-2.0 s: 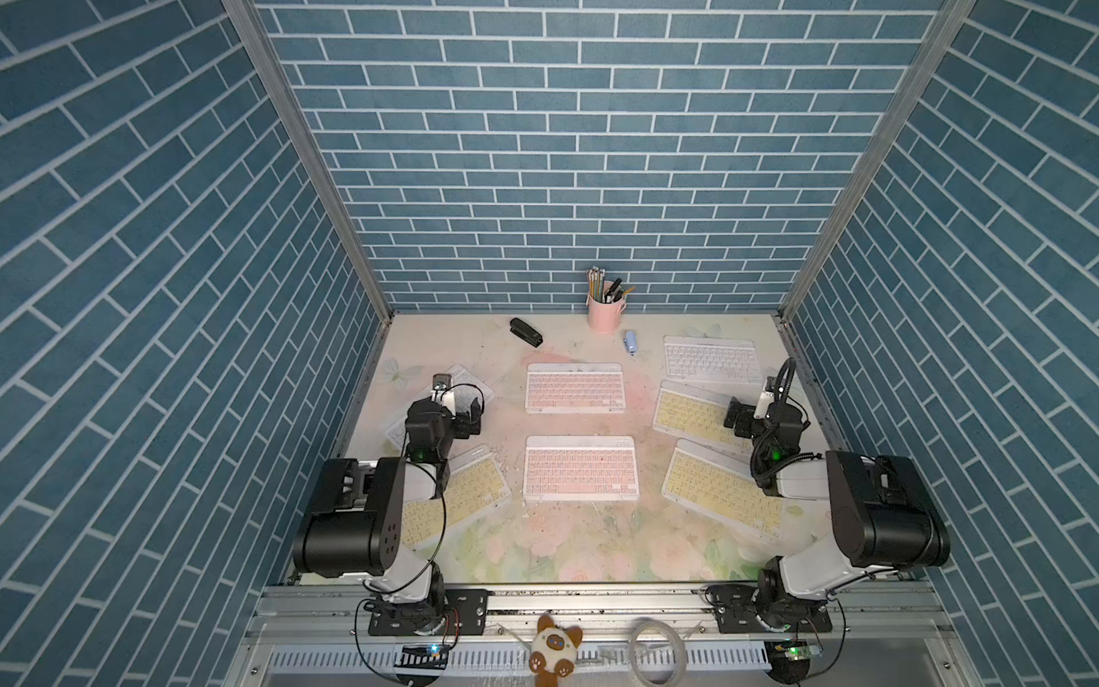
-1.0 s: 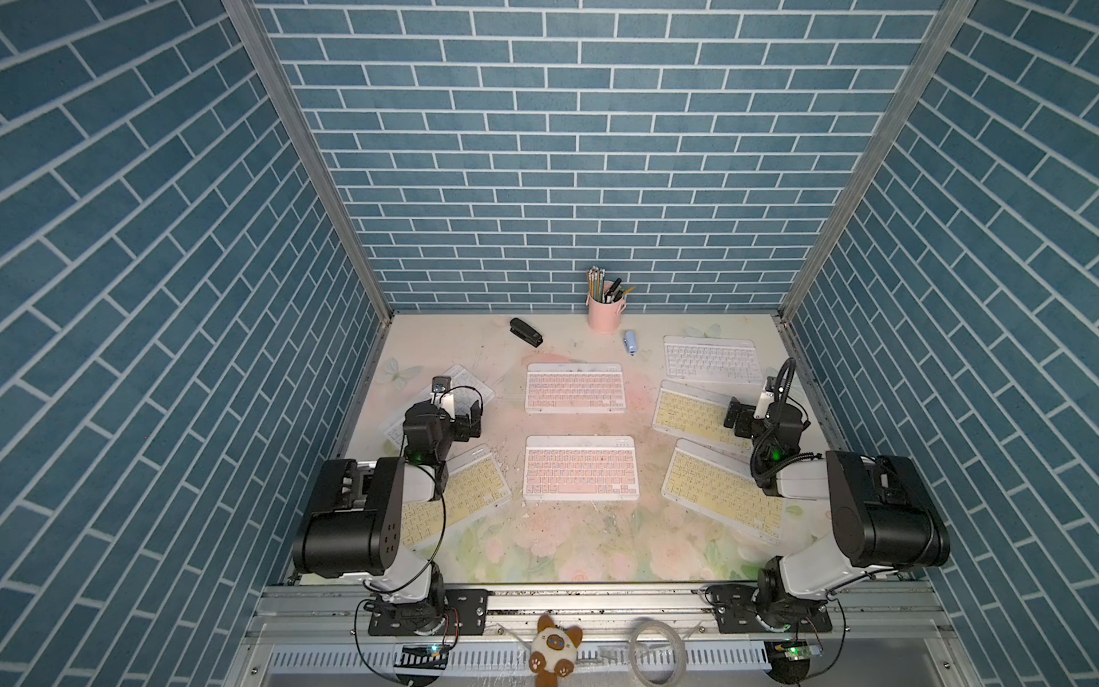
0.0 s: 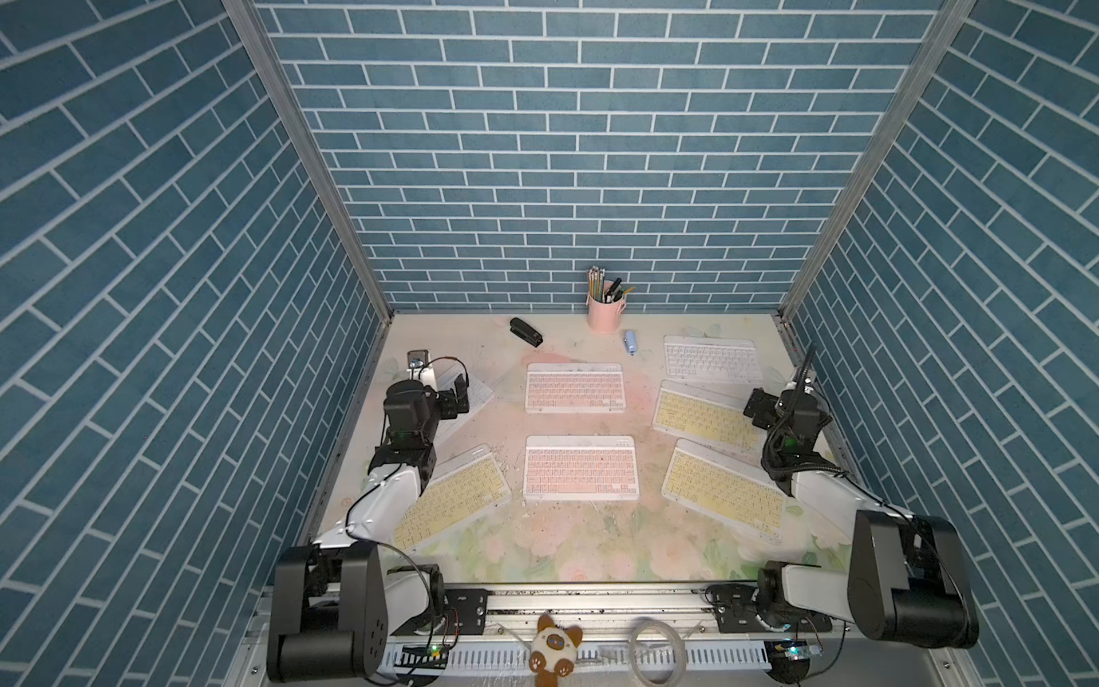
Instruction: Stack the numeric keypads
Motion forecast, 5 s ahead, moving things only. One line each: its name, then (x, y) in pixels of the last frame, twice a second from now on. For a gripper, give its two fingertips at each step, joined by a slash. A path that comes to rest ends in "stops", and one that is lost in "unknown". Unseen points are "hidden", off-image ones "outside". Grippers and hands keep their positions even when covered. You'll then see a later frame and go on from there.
robot's left gripper: (415, 380)/(460, 377) (416, 388)/(461, 377) (444, 413)/(481, 392) (501, 455)/(533, 433) (509, 460)/(541, 437) (519, 446)/(551, 425) (520, 449)/(552, 430) (530, 440)/(562, 422) (527, 420)/(562, 406) (515, 458)/(552, 444) (525, 448)/(559, 433)
robot's right gripper: (763, 391)/(808, 407) (772, 375)/(813, 399) (702, 404)/(744, 417) (649, 430)/(686, 437) (625, 426)/(656, 432) (615, 423)/(644, 429) (611, 427)/(640, 433) (611, 431)/(639, 438) (611, 431)/(639, 438) (615, 438)/(643, 444) (611, 443)/(637, 449)

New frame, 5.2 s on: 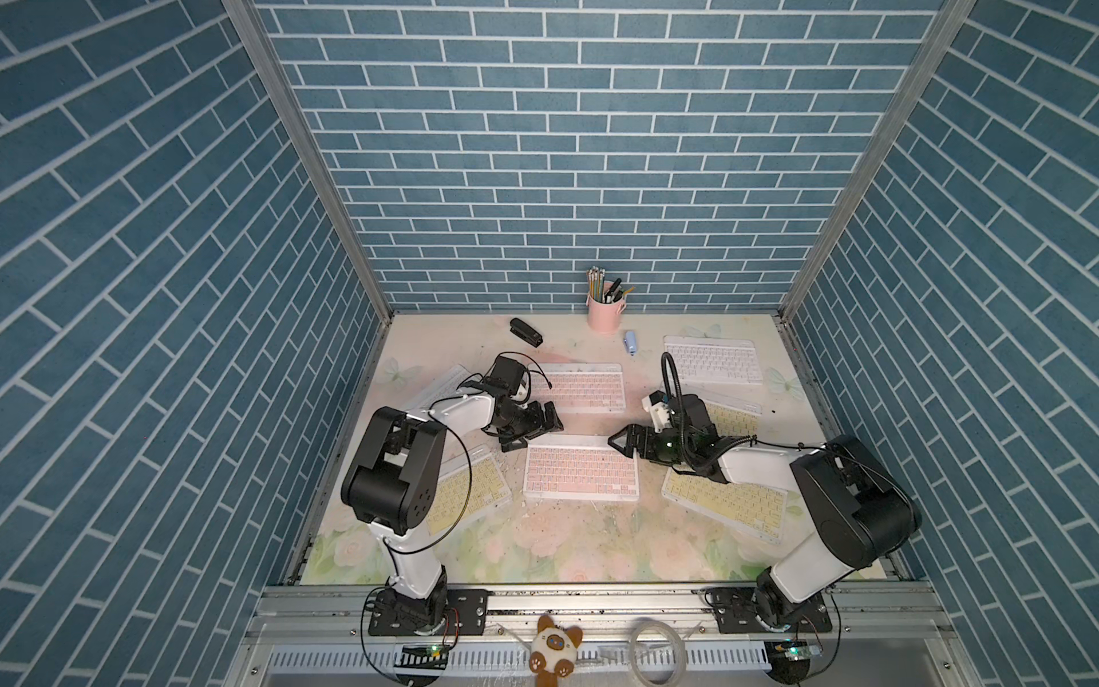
robot's right gripper: (609, 441)/(636, 448) (609, 431)/(635, 441) (621, 422)/(647, 433) (622, 428)/(647, 441) (620, 422)/(643, 436) (621, 423)/(643, 437) (627, 426)/(651, 441) (624, 425)/(647, 440) (622, 421)/(645, 436) (619, 408)/(639, 418) (614, 393)/(633, 402)

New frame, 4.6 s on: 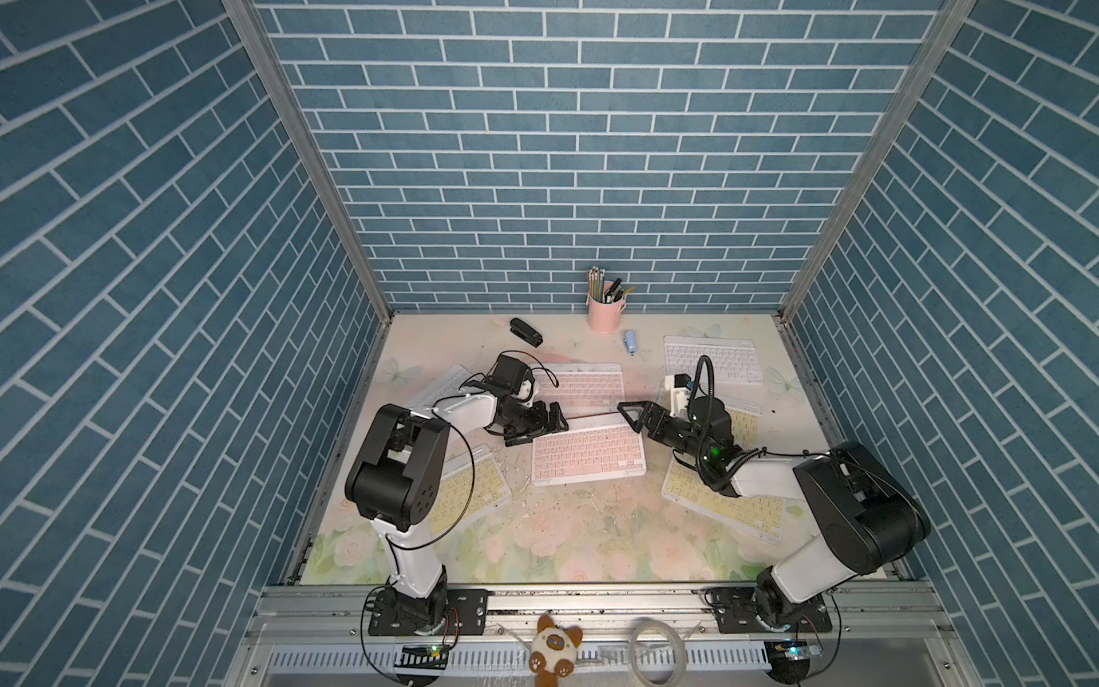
pink keyboard: (587, 450) (587, 446) (587, 442) (583, 438) (577, 433) (574, 428) (572, 424) (568, 421) (561, 425) (566, 428) (572, 431)
robot's right gripper: (619, 406)/(638, 416) (614, 391)/(632, 401) (613, 385)/(630, 398) (612, 377)/(626, 391) (604, 367)/(616, 379) (603, 365)/(612, 378) (603, 360)/(610, 372) (603, 358)/(608, 371) (580, 382)/(589, 399) (582, 398)/(598, 410) (590, 416)/(605, 426)

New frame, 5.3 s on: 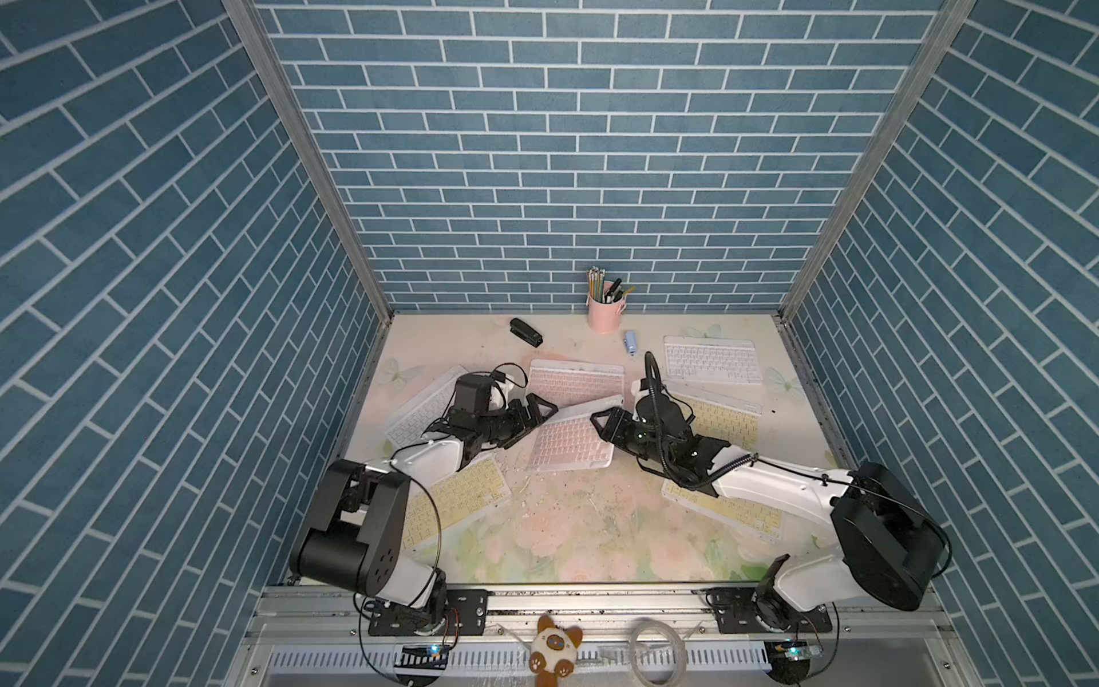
pink keyboard: (575, 433) (585, 430) (580, 440) (577, 448) (581, 439) (588, 400) (577, 374) (577, 379) stops
robot's left gripper: (532, 426)/(556, 408) (529, 414)/(552, 395) (545, 435)/(565, 413) (547, 433)/(568, 412) (548, 429)/(568, 408) (521, 377)/(542, 356) (524, 391)/(545, 367) (524, 393)/(545, 370) stops
robot's right gripper: (594, 416)/(609, 424) (602, 412)/(617, 418) (597, 414)/(617, 422) (597, 419)/(607, 424) (605, 418)/(607, 419) (611, 365)/(613, 366) (598, 350)/(600, 351) (601, 353)/(602, 354) (600, 358)/(601, 359) (600, 366)/(603, 369) (600, 367)/(607, 372)

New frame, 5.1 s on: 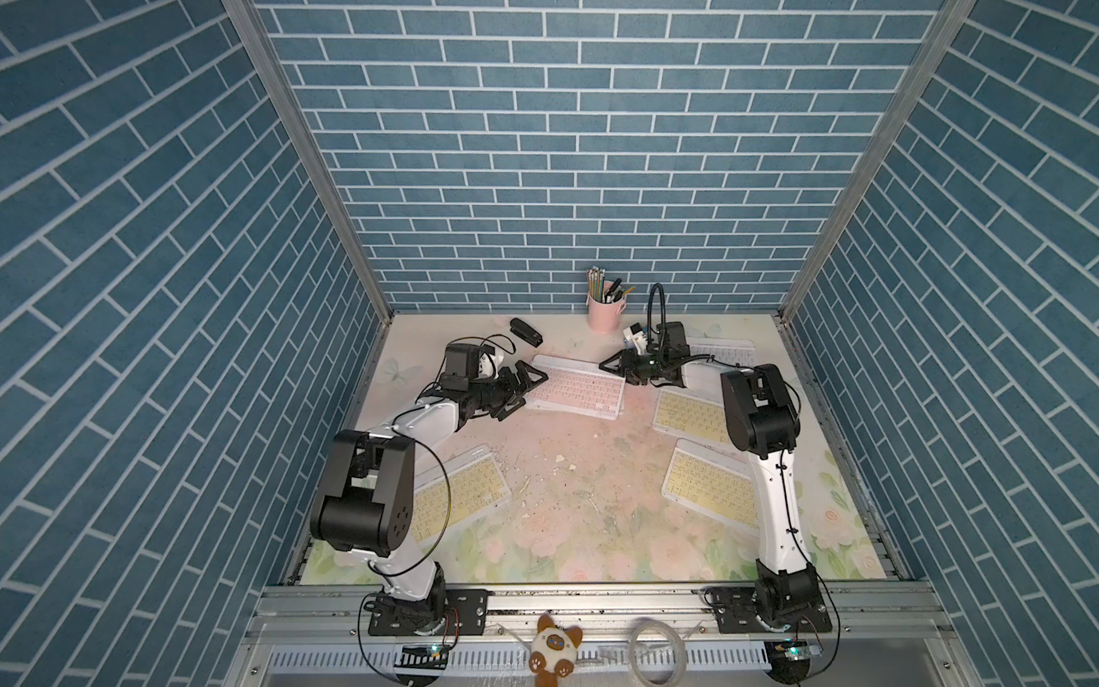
robot's left gripper: (524, 399)/(546, 376) (525, 400)/(546, 377) (508, 380)/(532, 357) (505, 387)/(531, 364) (509, 390)/(534, 368) (517, 390)/(542, 369) (518, 394)/(543, 373) (502, 383)/(534, 365) (420, 468)/(461, 438) (392, 522)/(429, 484) (392, 524)/(425, 486)
robot's right gripper: (601, 365)/(608, 371) (608, 362)/(621, 367) (622, 356)/(652, 358) (611, 431)/(644, 416) (608, 423)/(642, 407) (617, 416)/(652, 402) (621, 414)/(656, 400) (626, 416)/(663, 404) (593, 412)/(628, 400) (595, 415)/(629, 404) (605, 405)/(637, 399)

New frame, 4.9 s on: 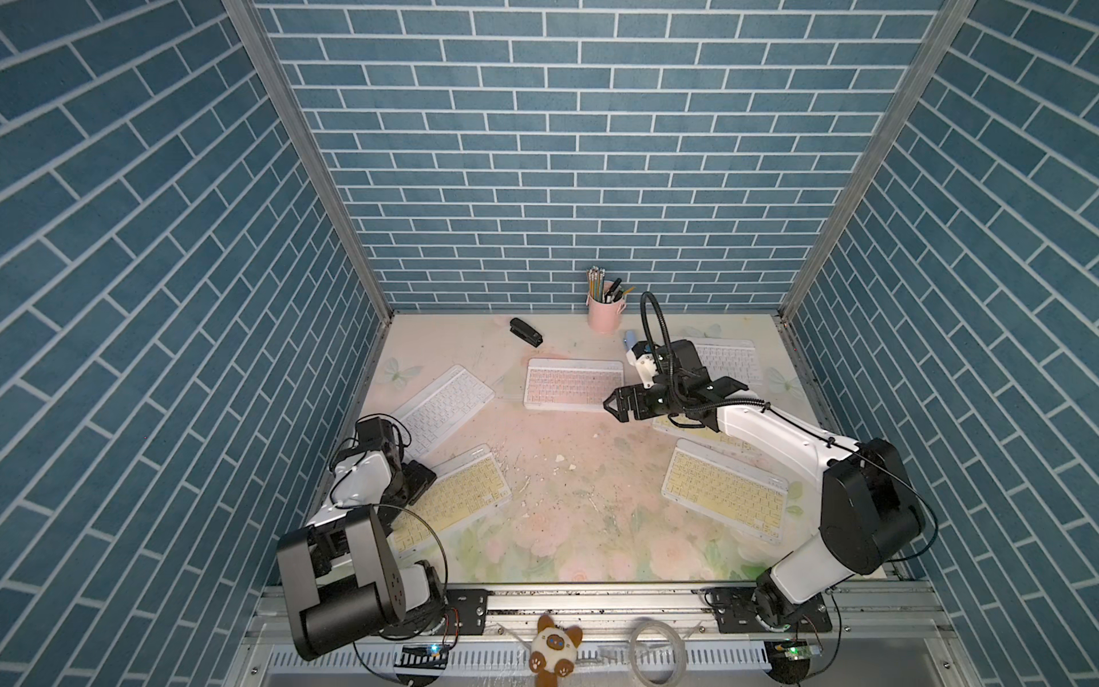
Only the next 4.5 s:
yellow keyboard: (450, 498) (458, 493) (466, 487) (497, 481) (508, 479) (511, 480) (525, 483) (536, 486) stops
robot's left gripper: (391, 529)/(424, 490) (395, 513)/(427, 476) (412, 492)/(445, 460) (451, 472)/(486, 448) (439, 446)/(480, 427) (450, 478)/(489, 459) (475, 460)/(512, 442) (481, 470)/(518, 452) stops
robot's right gripper: (606, 405)/(638, 398) (602, 404)/(634, 399) (594, 412)/(625, 409) (586, 427)/(613, 431) (574, 430)/(601, 434) (567, 433)/(594, 438) (566, 434)/(592, 441) (583, 463)/(610, 472) (576, 462)/(604, 472) (570, 447)/(599, 457)

